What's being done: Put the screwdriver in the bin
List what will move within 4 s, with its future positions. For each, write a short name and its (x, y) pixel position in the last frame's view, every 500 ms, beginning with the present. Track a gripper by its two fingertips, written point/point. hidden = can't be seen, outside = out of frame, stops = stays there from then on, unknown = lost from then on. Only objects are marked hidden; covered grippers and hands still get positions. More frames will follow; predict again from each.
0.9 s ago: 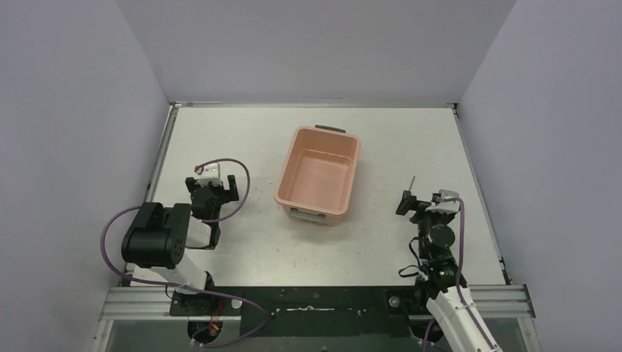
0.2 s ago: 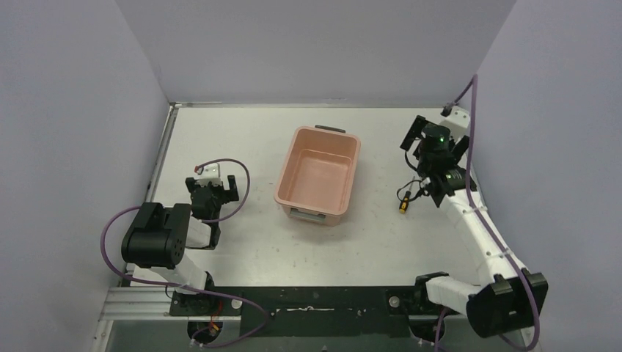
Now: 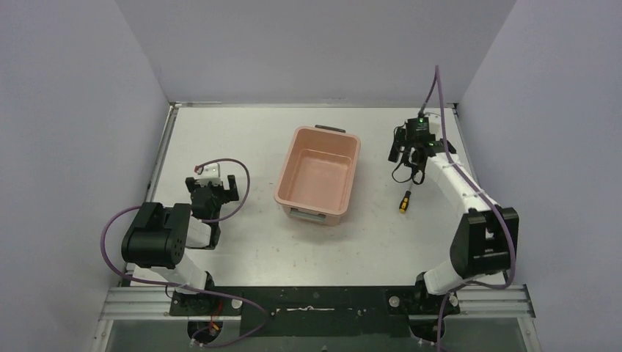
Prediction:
black and yellow screwdriver: (407, 196) (402, 195) (408, 161) (367, 119) hidden hidden (323, 192) stops
right gripper: (392, 159)/(430, 163) (395, 187)/(409, 190) (404, 160)/(414, 163) (362, 120)/(372, 123) (327, 183)/(335, 183) (309, 199)/(332, 199) (302, 159)/(347, 160) (384, 170)/(430, 174) (391, 203)/(436, 207)

